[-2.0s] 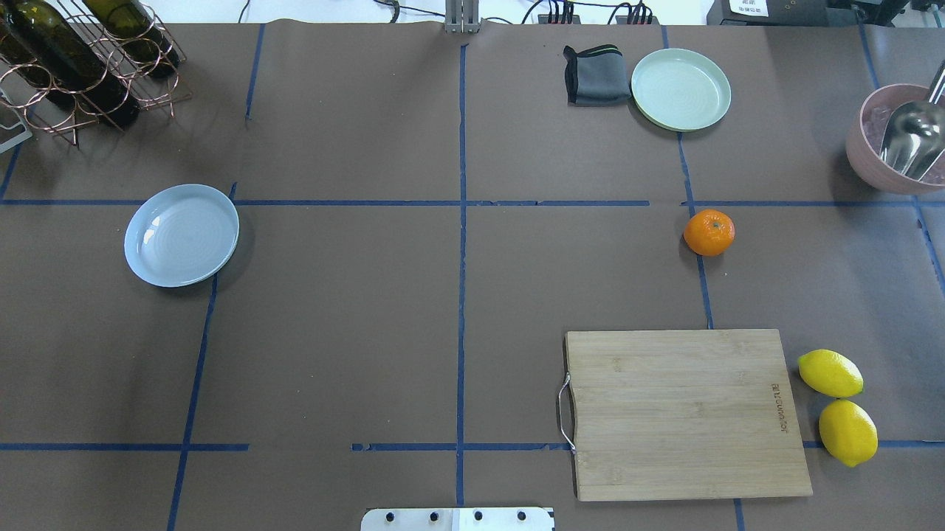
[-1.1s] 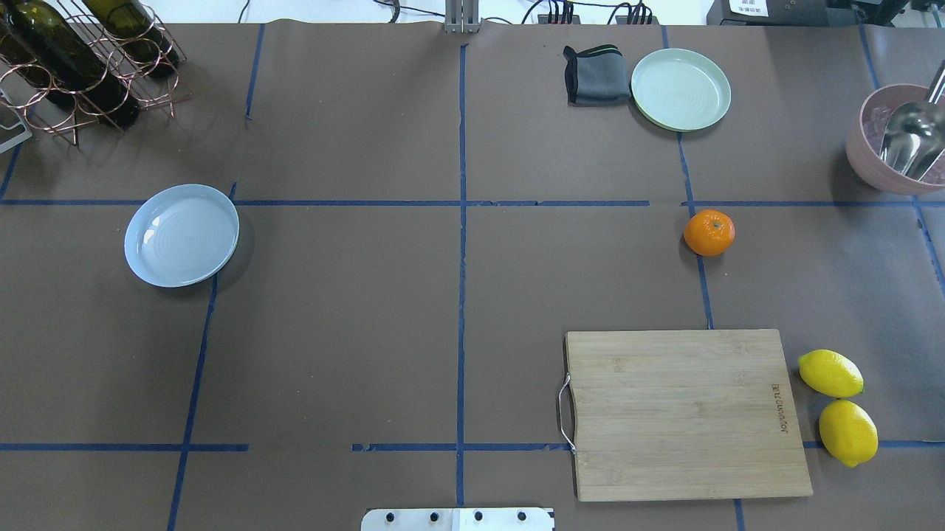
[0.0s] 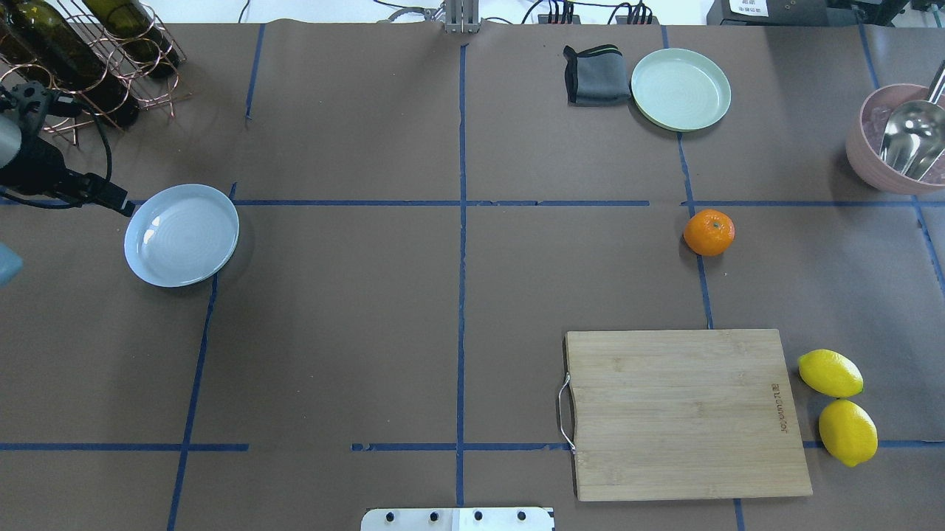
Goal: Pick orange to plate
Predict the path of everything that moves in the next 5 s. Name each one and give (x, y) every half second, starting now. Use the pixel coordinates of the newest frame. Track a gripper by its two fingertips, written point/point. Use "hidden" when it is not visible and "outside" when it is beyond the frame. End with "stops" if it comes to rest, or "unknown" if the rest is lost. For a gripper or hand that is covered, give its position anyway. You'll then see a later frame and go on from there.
light blue plate: (182, 235) (182, 235) (182, 235) (185, 235) (189, 235) (211, 211) (278, 180) (392, 211) (448, 228) (459, 235) (467, 240)
robot's left gripper: (83, 202)/(129, 211) (106, 219)/(152, 223) (113, 229)/(152, 232) (127, 234)/(144, 235) (137, 234)/(139, 234) (140, 201)/(142, 201) (259, 193)/(260, 192) (373, 239)/(374, 238) (411, 248)/(412, 247) (404, 252)/(416, 246) (370, 233)/(412, 212)
robot's right gripper: outside outside outside outside outside outside (944, 161)/outside (884, 154)/(943, 159) (834, 150)/(893, 158) (812, 154)/(871, 163) (782, 165)/(841, 172)

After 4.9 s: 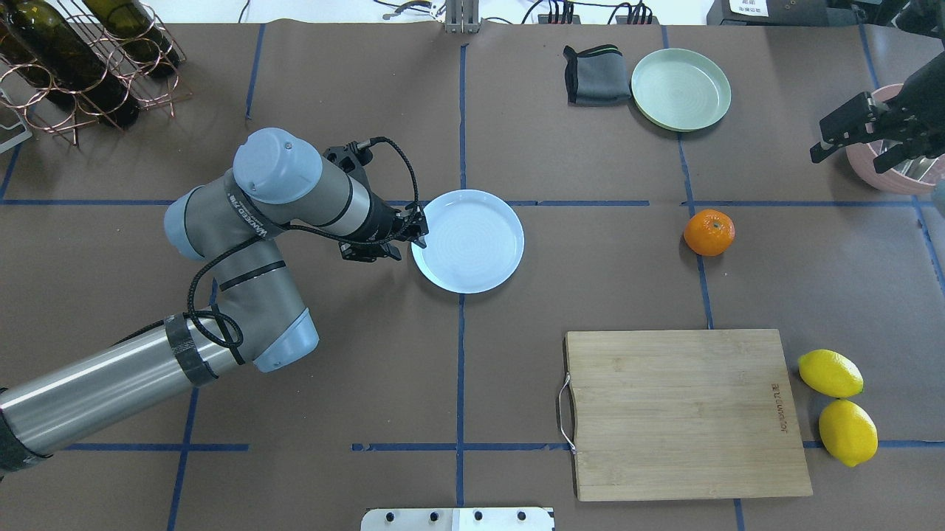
orange: (709, 233) (709, 233) (709, 233) (707, 232) (706, 230) (707, 230) (703, 226) (695, 202) (626, 196) (546, 204) (485, 222)
robot's left gripper: (383, 243)/(419, 225) (321, 204)/(371, 186) (255, 163)/(311, 154) (227, 148)/(283, 142) (223, 148)/(278, 143) (222, 148)/(278, 143) (222, 147)/(278, 143) (222, 147)/(277, 142) (192, 133)/(248, 135) (107, 115)/(165, 124) (71, 123)/(129, 138)
robot's right gripper: (795, 159)/(855, 167) (733, 194)/(790, 201) (697, 230)/(752, 232) (686, 249)/(738, 247) (675, 241)/(726, 238) (683, 228)/(735, 224) (680, 220)/(725, 217) (676, 197)/(717, 196) (609, 175)/(651, 178) (514, 192)/(557, 197) (460, 213)/(502, 216)

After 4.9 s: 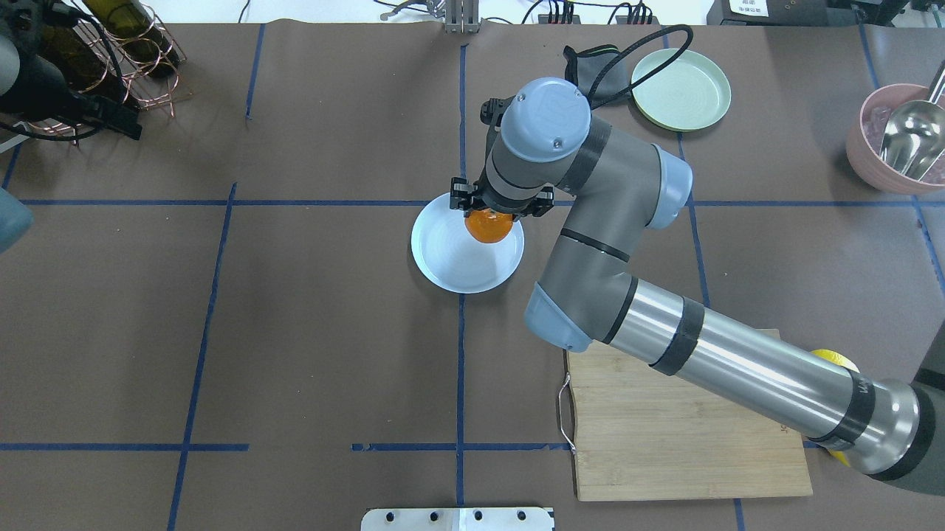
orange: (489, 221) (474, 224) (468, 230) stops
robot's left gripper: (79, 119)/(137, 131) (58, 128)/(116, 144) (42, 128)/(101, 144) (40, 130)/(99, 146) (6, 122)/(68, 138) outside outside outside outside outside outside
robot's right gripper: (470, 210)/(512, 213) (448, 217)/(489, 219) (441, 216)/(490, 219) (441, 207)/(495, 212) (547, 188)/(606, 182) (722, 159)/(783, 146) (904, 161)/outside outside outside outside outside

